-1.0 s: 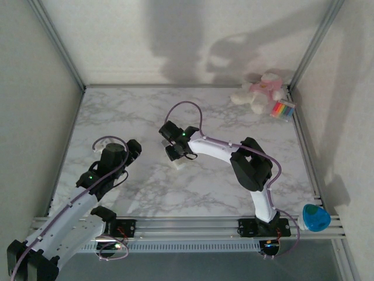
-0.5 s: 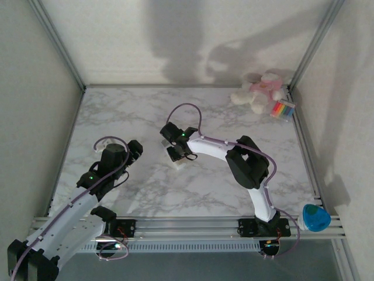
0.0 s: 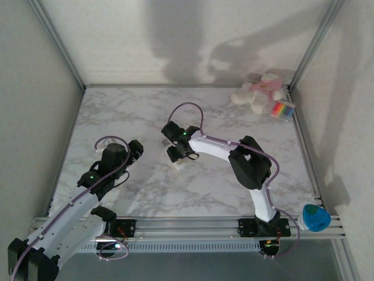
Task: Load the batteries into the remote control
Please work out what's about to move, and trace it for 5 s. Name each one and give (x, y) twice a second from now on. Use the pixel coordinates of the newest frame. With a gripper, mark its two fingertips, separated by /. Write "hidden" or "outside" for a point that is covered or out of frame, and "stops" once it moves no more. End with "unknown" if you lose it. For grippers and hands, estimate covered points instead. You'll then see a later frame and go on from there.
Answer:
white remote control: (174, 154) (171, 155) (172, 156) (172, 138) (180, 98) (175, 87) (173, 82) (172, 81) (174, 82) (167, 93) (167, 123)
robot's left gripper: (122, 158)/(136, 145) (123, 157)/(138, 145) (126, 154)/(142, 141) (136, 135)/(150, 122) (149, 108)/(152, 95) (171, 96)/(169, 87) (176, 91)/(172, 83) (177, 90)/(174, 84) (177, 90)/(175, 85) (169, 97)/(172, 93) (162, 129)/(171, 126)
robot's right gripper: (175, 157)/(186, 151) (174, 166)/(186, 159) (177, 167)/(185, 163) (175, 152)/(183, 151) (178, 115)/(184, 119) (172, 102)/(175, 107) (173, 101)/(175, 106) (173, 101)/(175, 106) (173, 101)/(175, 107) (188, 102)/(199, 112) (201, 115)/(215, 125)

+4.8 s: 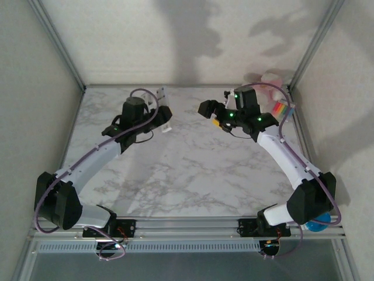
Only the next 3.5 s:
white remote control: (164, 109) (170, 143) (173, 148) (176, 151) stops
robot's left gripper: (162, 115)/(170, 112) (166, 147)/(176, 146) (169, 156)/(179, 156) (170, 155)/(182, 155) (165, 145)/(184, 143) (97, 137)/(116, 124) (87, 148)/(105, 137) (97, 134)/(117, 128)
robot's right gripper: (198, 111)/(212, 121) (202, 116)/(217, 126) (211, 117)/(226, 127) (212, 119)/(227, 129) (220, 122)/(237, 130) (241, 136)/(263, 138) (248, 138)/(268, 141) (245, 135)/(265, 137)

